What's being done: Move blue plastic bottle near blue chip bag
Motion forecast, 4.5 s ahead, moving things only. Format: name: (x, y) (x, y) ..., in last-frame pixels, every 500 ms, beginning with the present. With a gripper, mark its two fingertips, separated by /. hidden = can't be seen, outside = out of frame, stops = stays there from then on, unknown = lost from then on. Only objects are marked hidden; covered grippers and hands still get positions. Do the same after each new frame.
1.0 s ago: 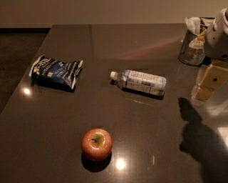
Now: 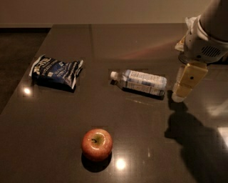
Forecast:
clear plastic bottle with blue label: (140, 82) (140, 82) (140, 82) (140, 83) (138, 85) (130, 83) (118, 80) (104, 77) (95, 76) (94, 76)
robot gripper: (177, 100)/(179, 78) (163, 100)/(166, 77) (150, 103)/(152, 79) (142, 101)/(145, 81) (138, 93)/(140, 82) (131, 90)/(133, 79) (119, 86)/(121, 76) (106, 83)/(108, 73) (96, 82)/(99, 72) (95, 84)/(98, 71)

